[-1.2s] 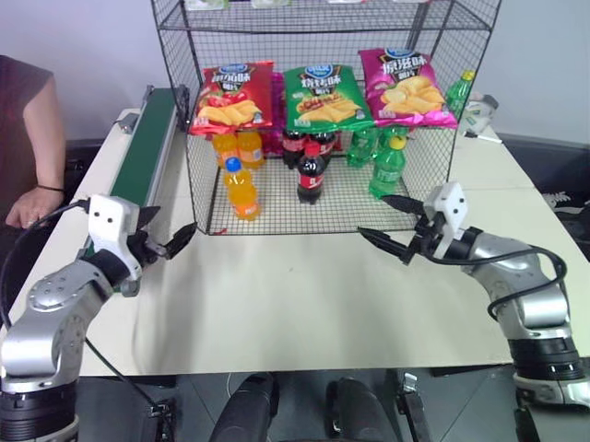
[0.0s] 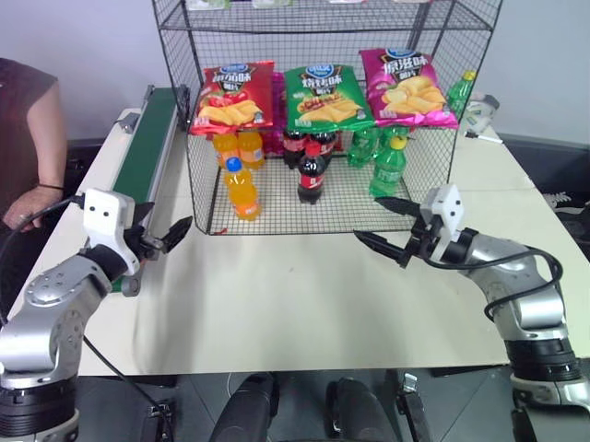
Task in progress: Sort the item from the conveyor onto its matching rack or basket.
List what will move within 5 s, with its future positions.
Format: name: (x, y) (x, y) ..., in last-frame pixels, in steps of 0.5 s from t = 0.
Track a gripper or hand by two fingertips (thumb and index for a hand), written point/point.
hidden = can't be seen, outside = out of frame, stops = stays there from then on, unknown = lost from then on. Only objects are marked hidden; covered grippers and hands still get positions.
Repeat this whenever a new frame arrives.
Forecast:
orange soda bottle with blue cap: (242, 190) (242, 190) (230, 181) (145, 125) (112, 77) (133, 85) (129, 102) (126, 119) (119, 138) (110, 159) (98, 182)
left gripper: (155, 203)/(192, 217) (156, 206)/(193, 220) (155, 203)/(194, 216) (153, 198)/(191, 208) (101, 196)/(147, 200) (68, 198)/(120, 198) (65, 199)/(117, 199) (63, 201)/(113, 201) (66, 202)/(117, 202) (63, 202)/(117, 203) (63, 199)/(115, 198)
right gripper: (353, 232)/(374, 199) (350, 235)/(371, 203) (343, 230)/(365, 197) (337, 227)/(360, 194) (332, 226)/(354, 193) (326, 228)/(348, 194) (321, 231)/(342, 195) (315, 235)/(336, 197) (309, 247)/(328, 207) (306, 252)/(323, 211) (304, 254)/(320, 212)
human hand: (7, 217)/(12, 228) (95, 141)/(96, 141) (208, 144)/(216, 156) (114, 75)/(114, 86) (88, 33)/(83, 44) (94, 82)/(90, 93) (57, 155)/(59, 168) (21, 227)/(28, 242) (21, 228)/(33, 243) stops

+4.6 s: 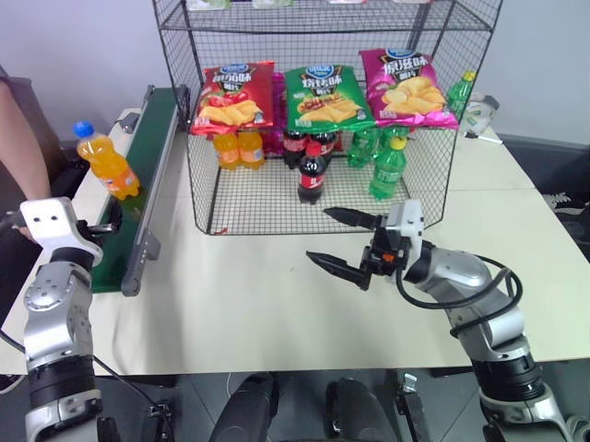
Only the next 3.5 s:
orange soda bottle with blue cap: (109, 164) (96, 187) (88, 206) (137, 175) (193, 174) (239, 187) (242, 190) (245, 192)
left gripper: (63, 202)/(116, 203) (63, 198)/(114, 197) (60, 196)/(98, 192) (109, 167)/(151, 165) (170, 166)/(206, 166) (224, 179)/(252, 178) (213, 176)/(246, 179) (197, 169)/(236, 176)
right gripper: (306, 252)/(323, 211) (303, 254)/(320, 212) (302, 252)/(320, 211) (312, 244)/(330, 202) (325, 238)/(346, 197) (337, 233)/(361, 195) stops

